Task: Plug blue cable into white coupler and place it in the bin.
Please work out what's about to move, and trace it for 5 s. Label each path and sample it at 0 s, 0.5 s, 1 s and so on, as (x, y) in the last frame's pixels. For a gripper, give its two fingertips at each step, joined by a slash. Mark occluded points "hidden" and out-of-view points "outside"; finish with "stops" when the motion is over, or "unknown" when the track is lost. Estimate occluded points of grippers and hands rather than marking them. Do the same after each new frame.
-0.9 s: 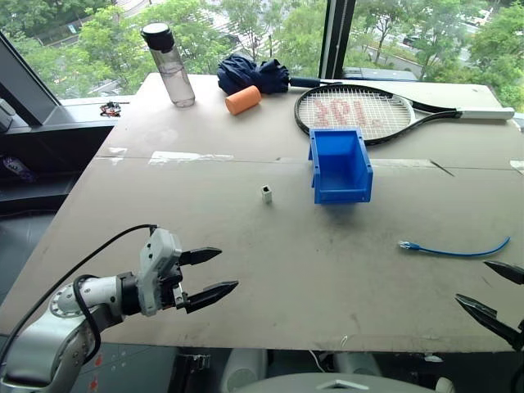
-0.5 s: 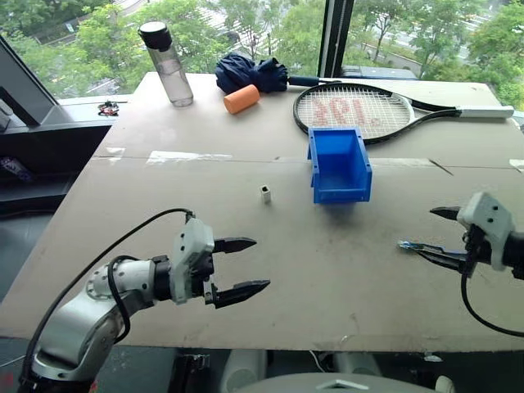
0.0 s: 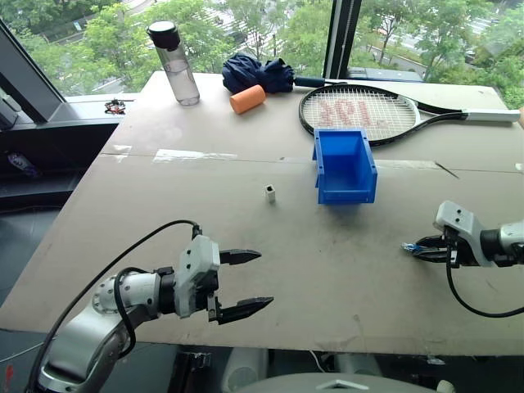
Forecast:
blue network cable: (458, 251) (383, 238) (363, 235) (363, 235) (365, 213) (364, 202) (365, 197) (366, 193) (368, 190) (369, 195) (369, 201)
left gripper: (261, 255)/(273, 299) (263, 236)/(278, 276) (274, 220)/(287, 253) (312, 229)/(317, 250) (316, 224)/(318, 231) (313, 219)/(315, 222) (315, 216)/(317, 219) (317, 213)/(319, 216) (319, 210)/(321, 213) (319, 214)/(320, 217) (319, 219)/(321, 222)
right gripper: (415, 243)/(412, 254) (340, 235)/(338, 243) (337, 227)/(330, 251) (386, 251)/(369, 279) (358, 243)/(341, 261) (323, 223)/(317, 232) (318, 217)/(315, 223) (320, 215)/(316, 222) stops

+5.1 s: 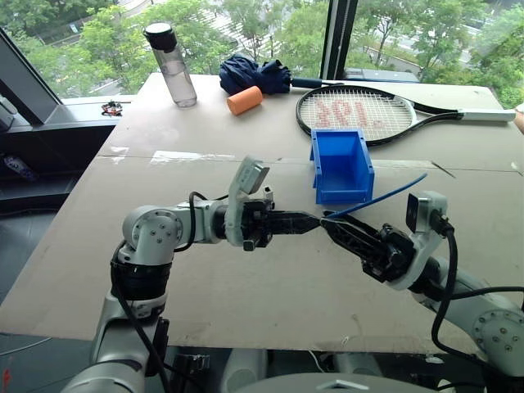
blue network cable: (369, 202) (376, 202) (377, 194) (377, 196) (392, 201) (405, 196) (373, 188) (339, 189) (328, 185) (311, 182) (345, 150)
white coupler: (267, 194) (267, 194) (267, 194) (267, 194) (267, 194) (281, 205) (294, 230) (296, 243) (295, 243) (296, 244) (315, 212)
left gripper: (319, 219)/(321, 223) (324, 221)/(326, 225) (323, 214)/(325, 219) (267, 180)/(281, 196) (261, 178)/(277, 200) (284, 205)/(288, 214) (299, 228)/(302, 239) (302, 241)/(306, 252) (301, 241)/(304, 252) (302, 235)/(306, 256) (292, 218)/(302, 250)
right gripper: (323, 212)/(320, 221) (322, 206)/(319, 213) (321, 202)/(318, 207) (323, 202)/(320, 207) (337, 204)/(334, 209) (337, 205)/(335, 210) (314, 215)/(311, 222) (298, 228)/(294, 236) (297, 229)/(293, 238) (294, 229)/(290, 238) (314, 194)/(311, 201)

